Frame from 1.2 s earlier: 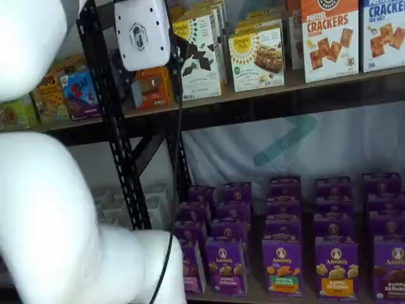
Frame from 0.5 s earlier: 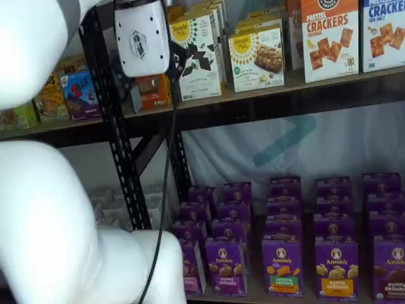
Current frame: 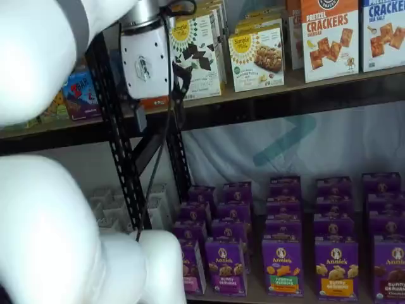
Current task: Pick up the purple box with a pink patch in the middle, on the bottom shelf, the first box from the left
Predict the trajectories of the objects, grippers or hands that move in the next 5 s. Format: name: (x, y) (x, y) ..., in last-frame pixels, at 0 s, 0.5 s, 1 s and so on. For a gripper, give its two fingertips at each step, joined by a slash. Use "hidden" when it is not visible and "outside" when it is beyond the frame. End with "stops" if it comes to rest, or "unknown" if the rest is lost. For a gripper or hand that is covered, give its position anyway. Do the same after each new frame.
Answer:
gripper: (143, 126)/(178, 123) (150, 149)/(184, 147) (158, 178)/(190, 177) (161, 202)/(191, 203) (166, 221)/(196, 222) (172, 239)/(200, 240) (178, 252)/(206, 252) (179, 264)/(206, 265) (178, 273)/(205, 274) (175, 277)/(201, 278) (172, 274)/(197, 275)

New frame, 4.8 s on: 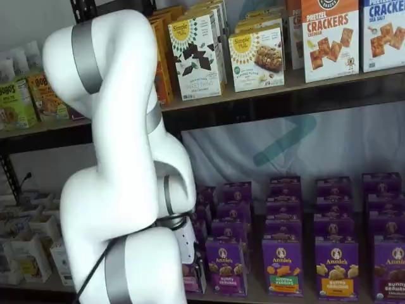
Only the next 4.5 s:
gripper: (173, 276)/(198, 277) (172, 270)/(196, 271) (171, 265)/(194, 265) (168, 261)/(192, 262) (164, 258)/(187, 260) (165, 257)/(187, 258) (167, 256)/(189, 257) (168, 256)/(190, 257) (167, 255)/(189, 256) (167, 253)/(188, 254)

